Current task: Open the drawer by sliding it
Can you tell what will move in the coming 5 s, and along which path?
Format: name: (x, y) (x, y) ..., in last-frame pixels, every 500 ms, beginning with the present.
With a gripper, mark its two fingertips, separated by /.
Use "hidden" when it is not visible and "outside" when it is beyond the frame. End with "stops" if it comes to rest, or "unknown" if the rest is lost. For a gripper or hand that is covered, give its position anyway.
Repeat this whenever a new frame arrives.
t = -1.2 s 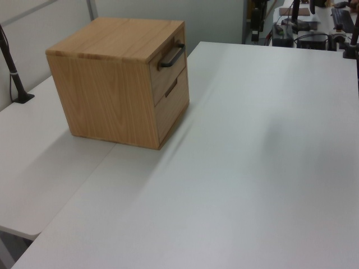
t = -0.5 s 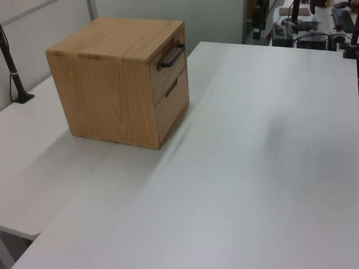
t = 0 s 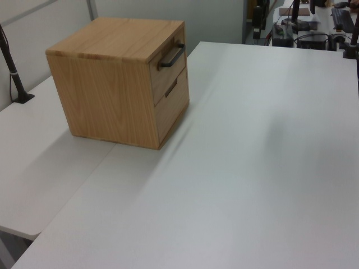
wooden drawer with black handle: (136, 62) (136, 62) (136, 62) (136, 62) (136, 62) (136, 62) (140, 63) (155, 64) (179, 66) (197, 68) (206, 69)
gripper: (262, 30)/(256, 39) (260, 32)/(245, 37) (237, 38)/(213, 32) (204, 46)/(185, 34) (189, 63)/(176, 54) (186, 60)/(177, 54) (183, 57)/(179, 54) (201, 58)/(198, 55) (228, 60)/(224, 58) (250, 60)/(246, 58) (268, 60)/(247, 53)

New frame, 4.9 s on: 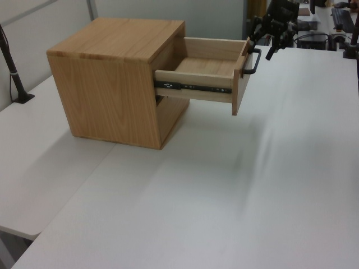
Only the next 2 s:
gripper: (265, 60)/(250, 55) (278, 57)/(256, 52) (297, 38)/(286, 45) (289, 30)/(285, 43) (286, 26)/(285, 39)

